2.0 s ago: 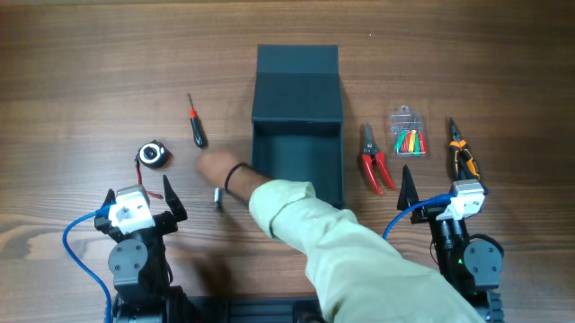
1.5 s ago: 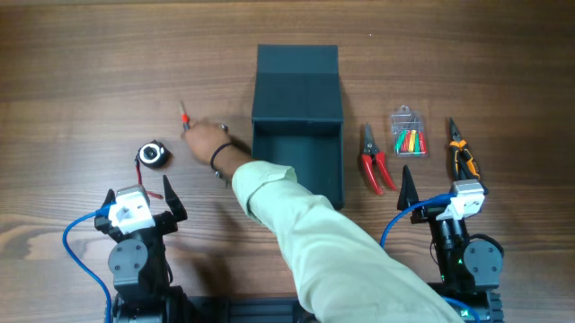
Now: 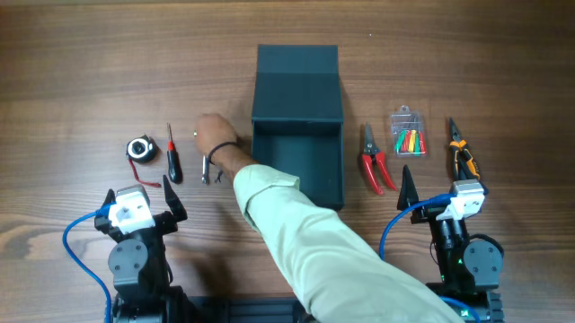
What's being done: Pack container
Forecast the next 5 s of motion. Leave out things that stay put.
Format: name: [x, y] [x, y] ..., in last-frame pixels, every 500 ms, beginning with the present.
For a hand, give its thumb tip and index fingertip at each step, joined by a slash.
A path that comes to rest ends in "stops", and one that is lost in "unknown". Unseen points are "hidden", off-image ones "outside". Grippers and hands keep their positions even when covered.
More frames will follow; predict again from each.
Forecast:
human hand: [197, 135]/[202, 123] [123, 13]/[131, 4] outside outside outside outside outside outside outside outside outside

